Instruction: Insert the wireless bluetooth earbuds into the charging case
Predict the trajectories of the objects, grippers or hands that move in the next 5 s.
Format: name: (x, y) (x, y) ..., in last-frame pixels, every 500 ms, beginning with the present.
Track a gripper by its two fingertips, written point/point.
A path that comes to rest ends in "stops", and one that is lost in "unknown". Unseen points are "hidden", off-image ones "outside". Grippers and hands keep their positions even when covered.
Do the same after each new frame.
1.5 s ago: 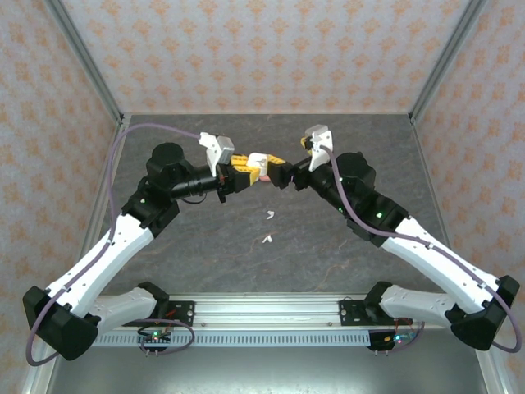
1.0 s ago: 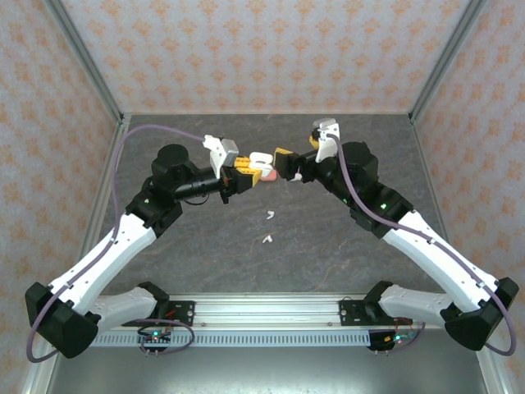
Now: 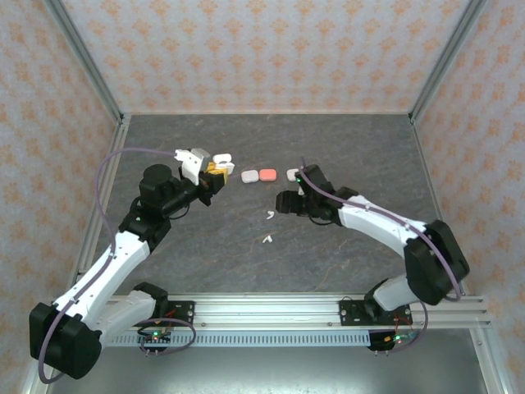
robot's right gripper: (280, 203)/(299, 205) (263, 206)/(279, 206) (260, 224)/(271, 221) (265, 234)/(273, 233) (266, 236)/(272, 235) (269, 237)/(275, 236) (270, 245)/(279, 243) (275, 241)/(284, 238) (279, 236)/(290, 232) (272, 234)/(284, 232) (275, 237)/(282, 236)

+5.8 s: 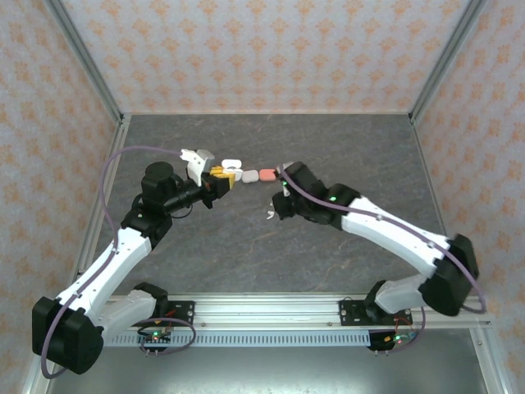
white charging case: (232, 170) (250, 172) (259, 172) (260, 173) (262, 175) (262, 173) (260, 170) (253, 167) (246, 163) (241, 161) (240, 160)
white earbud: (272, 204) (272, 161) (256, 168) (255, 170) (257, 172) (258, 170) (256, 170) (250, 168) (242, 165) (237, 163) (236, 163)
robot's left gripper: (230, 172)/(233, 175) (248, 174)/(250, 178) (257, 173)/(259, 177) (258, 176)/(260, 180) (260, 177)/(261, 181) (261, 176)/(263, 180) (260, 172)/(262, 177) (248, 171)/(251, 175) (243, 167)/(246, 171) (237, 163)/(241, 168) (237, 163)/(240, 167)
robot's right gripper: (278, 201)/(281, 200) (276, 160)/(280, 157) (262, 166)/(264, 162) (260, 169)/(262, 165) (259, 174)/(262, 170) (257, 177)/(262, 169) (256, 164)/(271, 151) (296, 152)/(319, 151) (295, 186)/(313, 188) (261, 195)/(276, 194) (258, 204)/(274, 201)

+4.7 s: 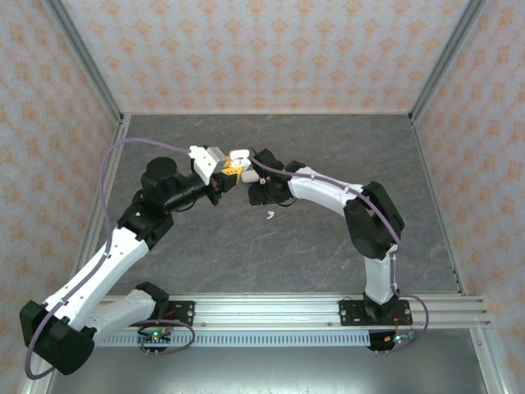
robot's left gripper: (237, 163)/(240, 167) (236, 162)/(240, 167) (236, 163)/(240, 167) (237, 163)/(241, 167) (238, 163)/(241, 167) (238, 163)/(241, 167) (238, 162)/(242, 166) (241, 158)/(244, 162) (247, 158)/(250, 161) stops
robot's right gripper: (255, 198)/(269, 196) (262, 214)/(279, 209) (271, 218)/(284, 214) (273, 218)/(288, 213) (268, 212)/(282, 208) (268, 213)/(276, 211) (271, 206)/(276, 204) (274, 159)/(280, 159) (255, 149)/(260, 148) (250, 148)/(256, 147) (256, 153)/(262, 152)

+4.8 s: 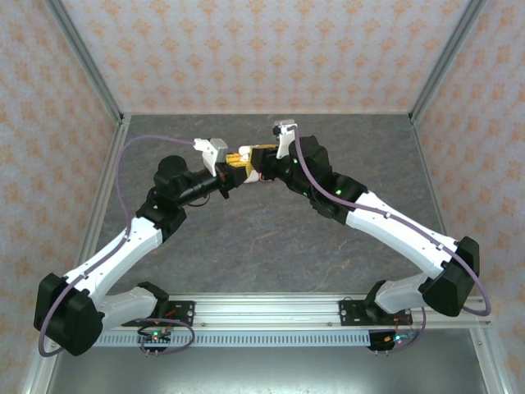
robot's right gripper: (253, 149)/(259, 148) (255, 154)/(262, 153) (250, 153)/(261, 152) (249, 148)/(265, 147) (259, 144)/(273, 144) (248, 150)/(265, 149) (253, 151)/(269, 150) (250, 152)/(268, 150) (248, 155)/(268, 152) stops

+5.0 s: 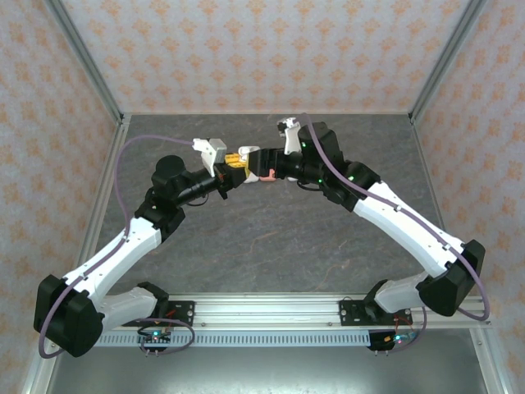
white charging case: (249, 157) (249, 158) (251, 159) (253, 161) (253, 162) (265, 167) (274, 195) (273, 205) stops
robot's left gripper: (248, 160)/(251, 163) (248, 160)/(251, 163) (250, 162)/(253, 165) (251, 162)/(254, 165) (250, 162)/(253, 165) (263, 168)/(267, 170) (273, 198)/(277, 198) (268, 204)/(277, 204) (247, 182)/(260, 183) (184, 163)/(209, 162) (150, 173)/(182, 166)
robot's right gripper: (249, 158)/(269, 155) (249, 152)/(271, 151) (238, 155)/(254, 153) (248, 148)/(263, 145) (282, 135)/(303, 140) (324, 134)/(347, 149) (324, 138)/(348, 151) (325, 142)/(351, 154) (336, 143)/(363, 156) (368, 178)/(398, 188) (363, 187)/(390, 197)

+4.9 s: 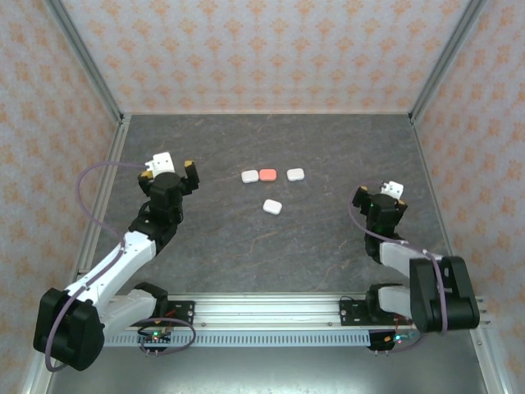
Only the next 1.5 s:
robot's left gripper: (152, 171)/(185, 163) (151, 184)/(181, 180) (154, 189)/(183, 185) (154, 188)/(183, 184)
robot's right gripper: (367, 189)/(394, 199) (358, 176)/(385, 184) stops

